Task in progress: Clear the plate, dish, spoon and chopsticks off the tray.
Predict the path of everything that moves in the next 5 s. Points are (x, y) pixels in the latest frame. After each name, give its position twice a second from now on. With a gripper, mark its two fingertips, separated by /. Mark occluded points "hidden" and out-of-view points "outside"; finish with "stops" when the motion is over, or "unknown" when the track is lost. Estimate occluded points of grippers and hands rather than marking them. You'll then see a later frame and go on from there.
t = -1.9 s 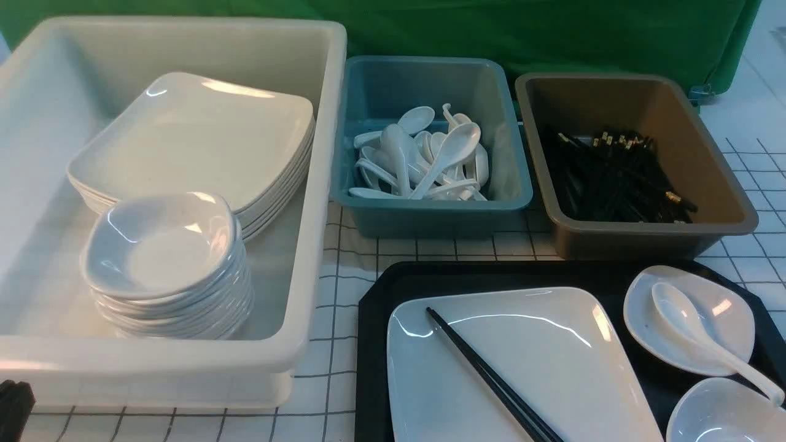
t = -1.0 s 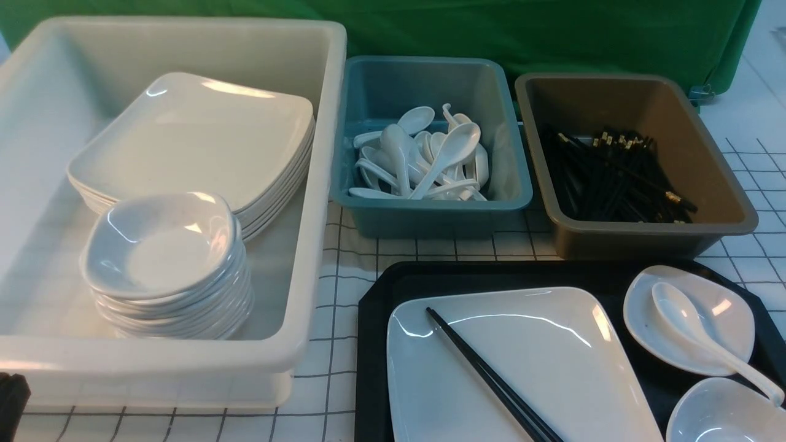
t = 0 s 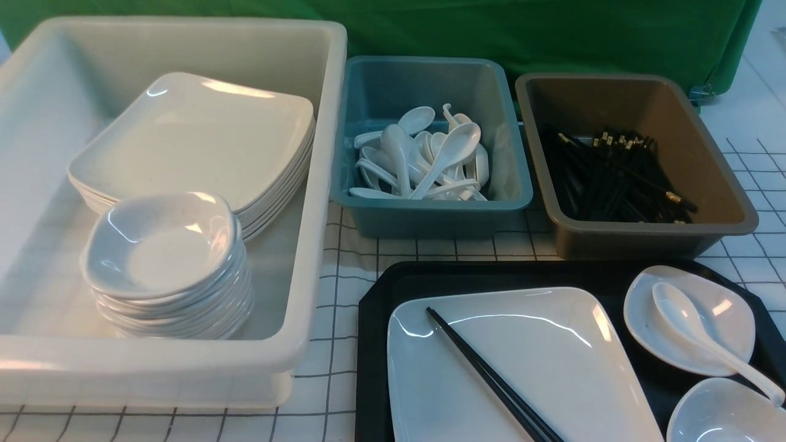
white soup spoon: (709, 339) (709, 339) (709, 339) (709, 339) (668, 284) (600, 192) (532, 99) (438, 147) (436, 153) stops
robot's left gripper: outside (146, 244)/(148, 244) (349, 375)/(349, 375) (384, 406)/(384, 407) (385, 387)/(386, 387) (389, 375)/(390, 376) (361, 305)/(361, 306) (363, 354)/(364, 354) (355, 368)/(356, 369) (358, 378)/(359, 378) (358, 378)/(359, 378)
robot's right gripper: outside outside (774, 298)/(776, 297) (705, 311)/(740, 292) (697, 358)/(732, 342) (694, 346)/(708, 342) (525, 133)/(539, 129) (453, 80)/(486, 78) (594, 71)/(597, 70) (550, 438)/(589, 395) outside/(561, 435)

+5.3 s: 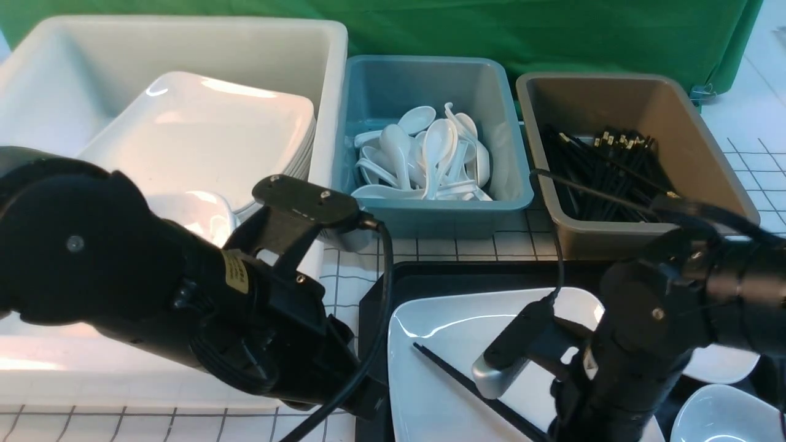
pair of black chopsticks: (495, 401) (593, 227) (662, 108) (633, 153) (620, 171) stops
small white dish: (736, 432) (736, 432) (736, 432) (736, 432) (736, 432) (736, 432) (738, 429) (688, 324) (478, 173) (171, 169) (157, 213)
robot's left gripper: (358, 378)/(359, 378) (404, 220)/(405, 221) (416, 135)/(417, 135) (455, 182)/(456, 182) (417, 320)/(418, 320) (440, 345)/(441, 346) (441, 345)/(442, 346) (422, 323)/(423, 324) (133, 139)/(134, 139) outside outside
robot's right gripper: outside (627, 198)/(639, 189) (670, 139)/(682, 135) (655, 163)/(693, 155) (723, 349)/(749, 339) outside outside (710, 414)/(714, 411) (448, 119)/(452, 117) (159, 200)/(162, 196) (136, 245)/(163, 204)

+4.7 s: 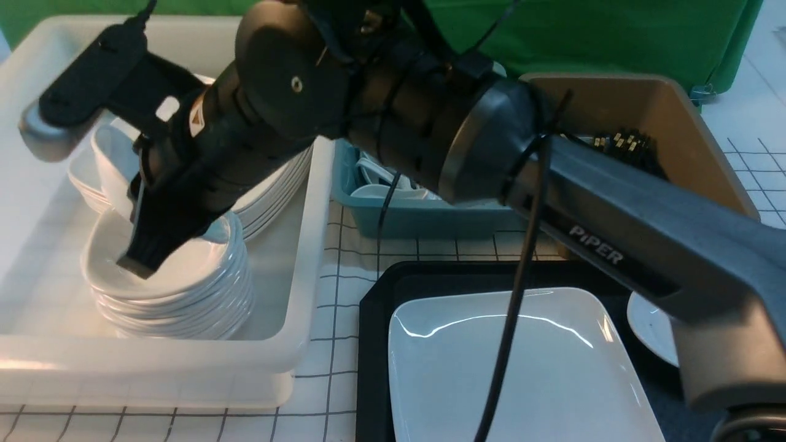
small white dish: (158, 188) (156, 230) hidden hidden hidden (156, 238) stops
small white dish: (694, 322) (694, 322) (694, 322) (691, 308) (682, 274) (674, 241) (344, 106) (175, 171) (158, 225) (160, 233) (160, 233)
robot's left gripper: outside outside (228, 181)/(229, 181) (431, 343)/(432, 344) (433, 347)/(434, 348) (411, 285)/(412, 285) (74, 126)/(76, 126) outside outside (83, 192)/(84, 192) (229, 329)/(230, 330)
robot's right gripper: (147, 220)/(150, 216) (143, 230)/(176, 177) (519, 23)/(523, 20) (688, 358)/(726, 330) (662, 385)/(690, 357) (644, 253)/(647, 251) (322, 77)/(325, 74) (130, 206)/(133, 202) (118, 250)/(151, 206) (411, 32)/(414, 30) (656, 286)/(666, 285)

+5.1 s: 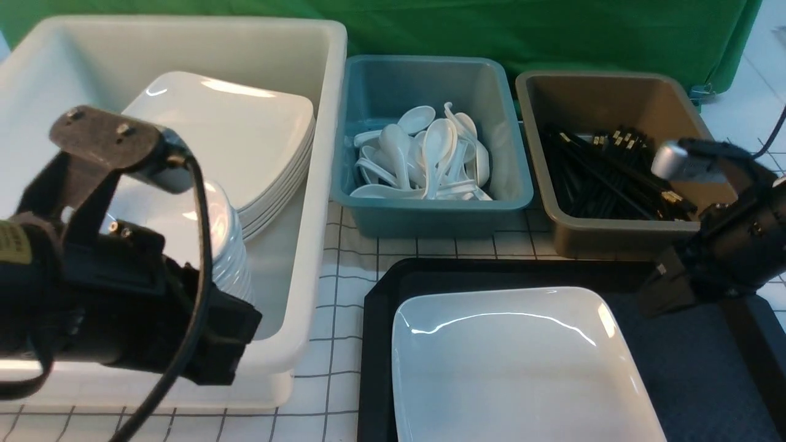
white square plate: (523, 382) (523, 382) (516, 387) (565, 347) (521, 145) (318, 19) (181, 20) (183, 70) (200, 117) (178, 144) (184, 144)
robot's left gripper: (250, 319)/(251, 320) (380, 336)/(381, 336) (372, 332)/(373, 332) (258, 191)/(259, 191) (85, 151)/(86, 151) (20, 141)/(21, 141) outside outside outside outside outside
robot's right gripper: (638, 305)/(660, 302) (577, 323)/(617, 317) (578, 327)/(594, 323) (638, 238)/(641, 237) outside outside outside outside (279, 2)/(302, 5) outside outside

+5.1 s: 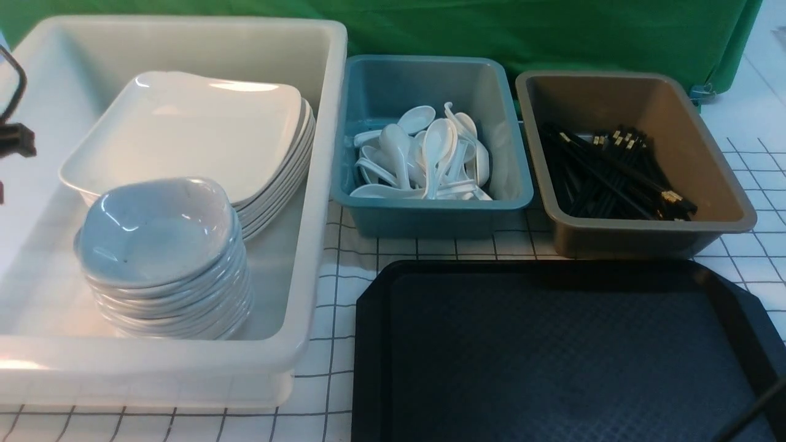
robot's left gripper: outside (61, 200)/(62, 199) (46, 131)/(47, 130) outside (91, 246)/(92, 247) (84, 386)/(85, 387) (82, 380)/(83, 381) (32, 320)/(34, 320) (1, 383)/(2, 383) (7, 391)/(8, 392) (6, 391)/(8, 392)

